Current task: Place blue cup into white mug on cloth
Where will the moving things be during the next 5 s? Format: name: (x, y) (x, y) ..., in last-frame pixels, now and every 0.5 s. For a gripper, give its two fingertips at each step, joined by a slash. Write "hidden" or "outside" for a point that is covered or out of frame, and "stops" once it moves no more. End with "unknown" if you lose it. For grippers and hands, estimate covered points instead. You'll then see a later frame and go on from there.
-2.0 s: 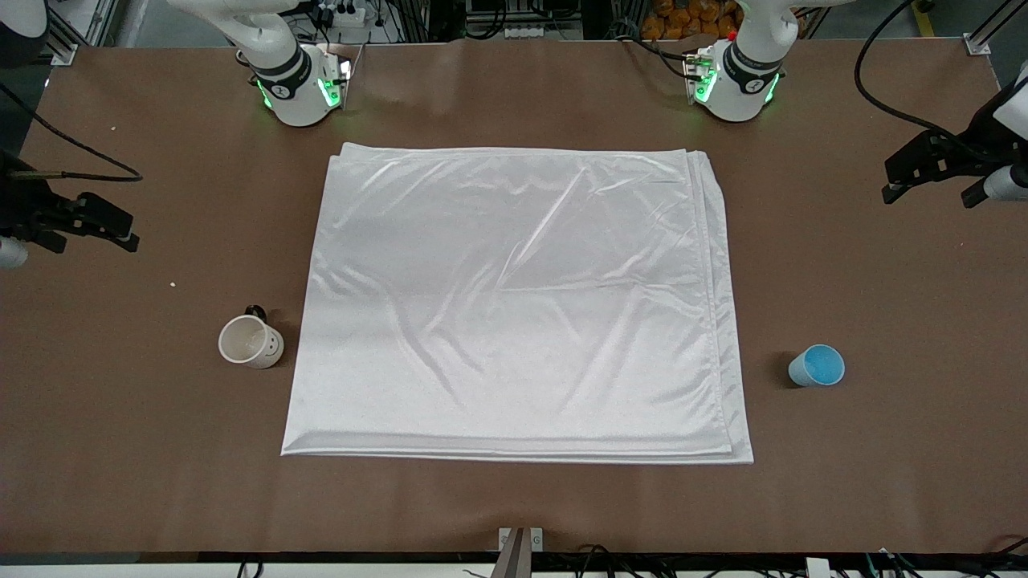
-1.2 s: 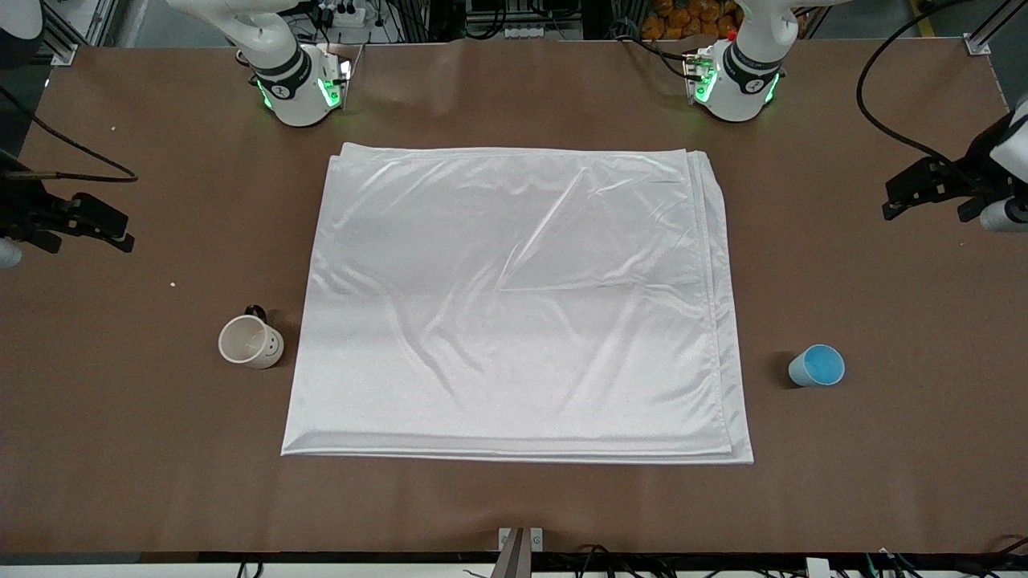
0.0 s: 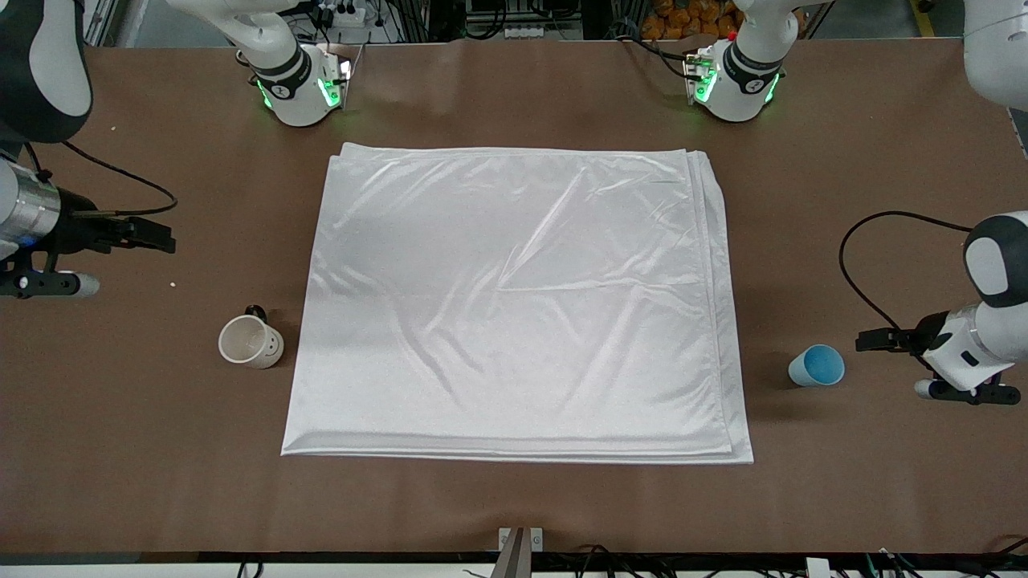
white mug: (251, 339) (251, 339) (251, 339) (251, 339) (251, 339) (251, 341) (251, 344) (251, 347) (250, 354) (257, 361) (317, 355)
blue cup: (816, 366) (816, 366) (816, 366) (821, 372) (827, 378) (826, 381) (821, 382) (816, 384) (811, 381) (806, 377) (783, 375)
robot's left gripper: (860, 347)/(910, 350) (844, 362)/(891, 365) (827, 372)/(873, 376) (824, 376)/(853, 378) (840, 381)/(842, 381) (855, 391)/(857, 391) (838, 391)/(840, 391) (830, 388)/(833, 388) (828, 384)/(830, 384) (821, 381)/(823, 381) (798, 377)/(800, 377)
robot's right gripper: (112, 246)/(171, 246) (143, 241)/(197, 241) (178, 257)/(227, 257) (207, 276)/(252, 276) (220, 295)/(262, 295) (229, 309)/(266, 310) (240, 316)/(261, 317) (246, 319)/(255, 319) (234, 324)/(243, 324) (252, 329)/(261, 328) (315, 325)/(324, 325)

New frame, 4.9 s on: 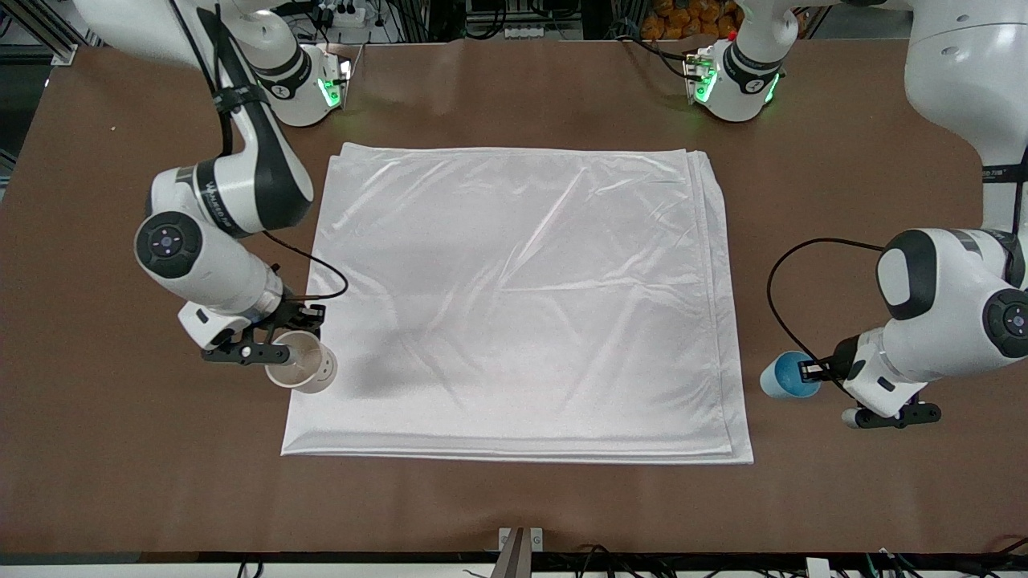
white mug: (300, 360) (384, 339) (446, 332) (506, 324) (548, 320) stops
blue cup: (790, 376) (752, 372) (694, 355) (644, 339) (638, 337) (638, 337) (628, 333) (601, 318) (572, 303) (562, 300) (559, 305)
robot's left gripper: (804, 377)/(806, 377) (764, 373)/(766, 372) (692, 353)/(694, 352) (656, 337)/(658, 336) (650, 334)/(652, 334) (650, 334)/(653, 334) (649, 334)/(651, 333) (614, 315)/(616, 315) (583, 297)/(585, 296) (578, 296)/(580, 295) (571, 300)/(573, 300)
robot's right gripper: (299, 328)/(309, 328) (381, 305)/(391, 305) (452, 298)/(461, 298) (499, 295)/(508, 295) (537, 290)/(546, 289) (540, 292)/(551, 290) (511, 293)/(555, 288) (471, 275)/(525, 274) (394, 234)/(454, 231) (276, 231)/(342, 226) (202, 223)/(267, 218)

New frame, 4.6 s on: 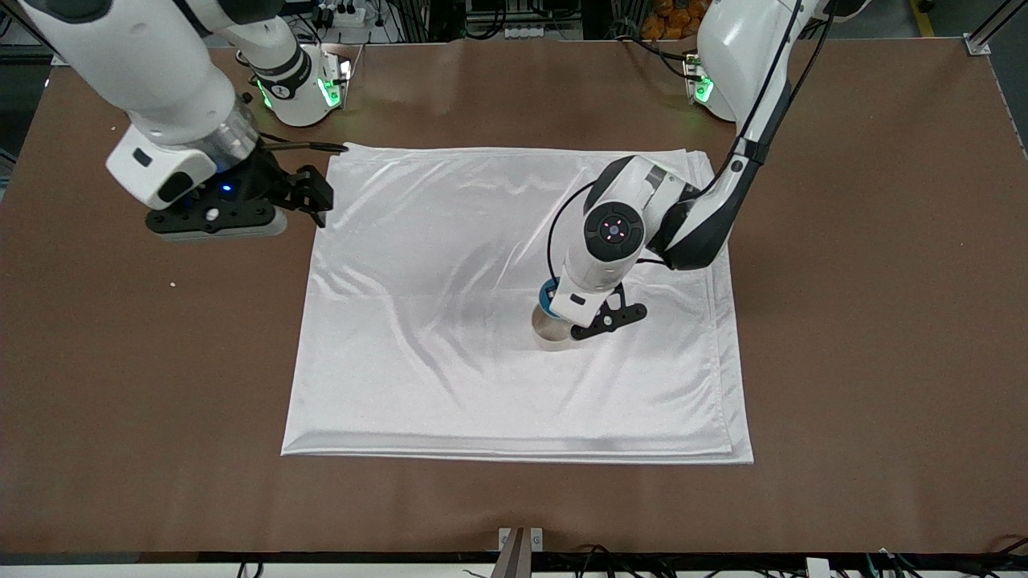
blue cup: (561, 300) (559, 307) (557, 313) stops
robot's left gripper: (575, 296)/(577, 295) (571, 301)/(572, 301) (567, 312)/(569, 311) (568, 319)/(580, 315) (562, 332)/(603, 317) (646, 374)/(689, 357) (750, 385)/(796, 372) (816, 372)/(867, 365) (849, 340)/(902, 337) (852, 276)/(911, 276) (866, 235)/(929, 236)
robot's right gripper: (254, 228)/(320, 222) (197, 225)/(261, 220) (174, 242)/(235, 238) (169, 240)/(230, 237) (158, 240)/(220, 239) (121, 246)/(184, 244) (101, 249)/(164, 246) (96, 243)/(160, 240) (94, 241)/(158, 238) (105, 238)/(171, 233) (106, 234)/(171, 230)

